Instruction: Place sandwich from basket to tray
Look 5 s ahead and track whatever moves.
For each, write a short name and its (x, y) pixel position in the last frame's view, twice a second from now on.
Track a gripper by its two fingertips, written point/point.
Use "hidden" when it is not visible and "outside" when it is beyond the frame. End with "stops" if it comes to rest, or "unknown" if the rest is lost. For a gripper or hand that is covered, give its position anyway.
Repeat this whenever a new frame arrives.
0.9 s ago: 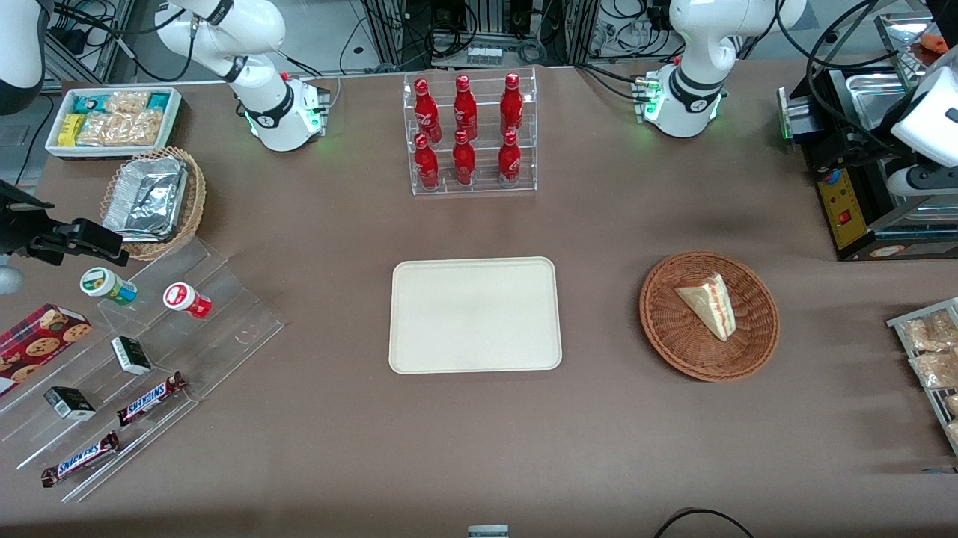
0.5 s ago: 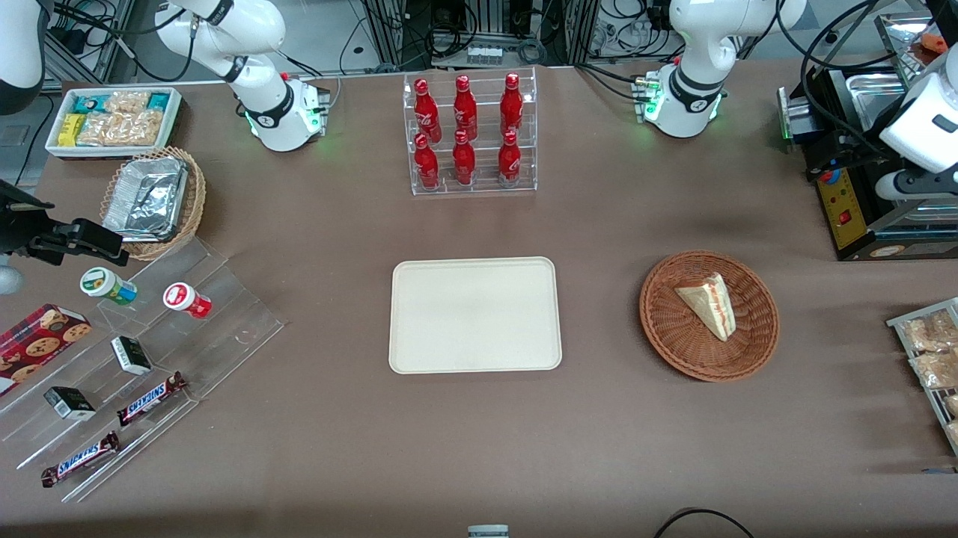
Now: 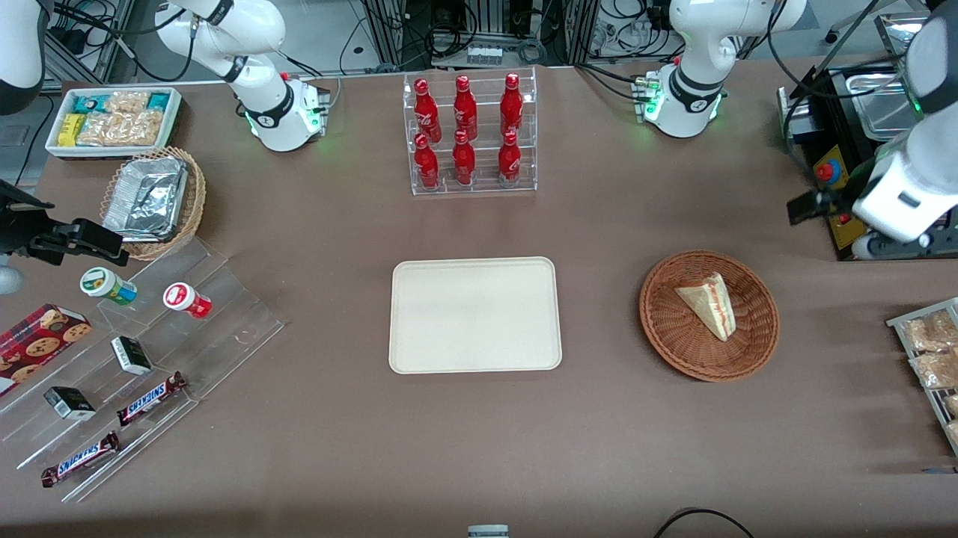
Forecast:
triangular sandwich: (709, 305) (709, 305) (709, 305) (709, 305) (709, 305) (708, 303) (705, 299) (690, 293) (608, 305) (528, 306) (480, 299)
gripper: (793, 218)/(853, 211) (758, 275)/(801, 253) (723, 286)/(759, 265) (707, 288)/(741, 268) (699, 299)/(730, 279) (699, 299)/(719, 285) (701, 295)/(710, 289) (688, 273)/(695, 269) (597, 279)/(605, 276) (517, 284)/(524, 282) (477, 277)/(484, 276)

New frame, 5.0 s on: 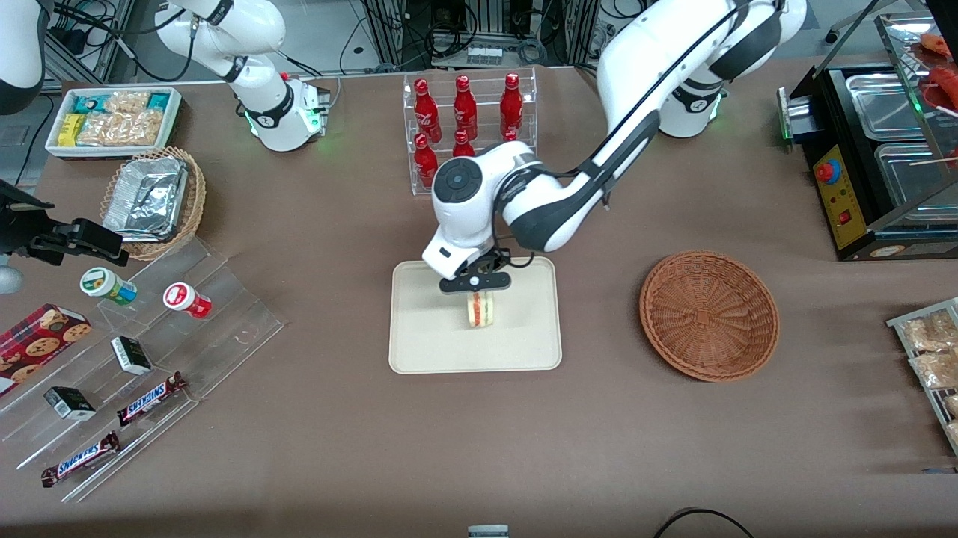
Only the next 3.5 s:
gripper: (477, 277)/(484, 276) (472, 290)/(479, 290) (467, 293)/(474, 293) (462, 300)/(496, 295) (510, 289)/(556, 271) (609, 278)/(659, 253) (726, 241)/(786, 223) (809, 194)/(873, 187)

